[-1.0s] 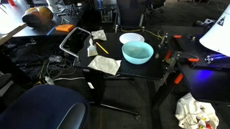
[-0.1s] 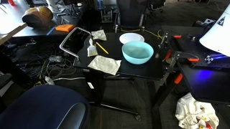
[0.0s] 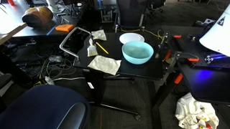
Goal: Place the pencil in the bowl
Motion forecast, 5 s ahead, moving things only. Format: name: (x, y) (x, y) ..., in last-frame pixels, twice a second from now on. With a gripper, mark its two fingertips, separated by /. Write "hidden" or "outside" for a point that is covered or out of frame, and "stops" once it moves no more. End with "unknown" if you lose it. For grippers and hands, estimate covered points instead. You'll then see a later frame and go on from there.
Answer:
gripper: outside outside outside outside (117, 13)/(108, 18) (115, 16)/(106, 21) (115, 22)/(107, 27) (113, 30)/(104, 35) (110, 37)/(101, 42) (110, 39)/(101, 45) (109, 41)/(101, 47)

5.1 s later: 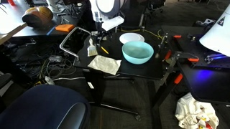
yellow pencil: (102, 48) (103, 48) (104, 47) (104, 42) (104, 32) (112, 32) (120, 33) (124, 36) (128, 39) (131, 43) (131, 48)
gripper: (109, 42)/(101, 47) (108, 44)/(102, 48) (105, 46)/(104, 47) (103, 42)/(102, 42) (103, 30)/(102, 31) (113, 30)/(111, 30) (121, 32)/(120, 33) (124, 36)/(123, 37) (128, 39)/(127, 40) (131, 43)/(130, 43) (134, 45)/(130, 48)

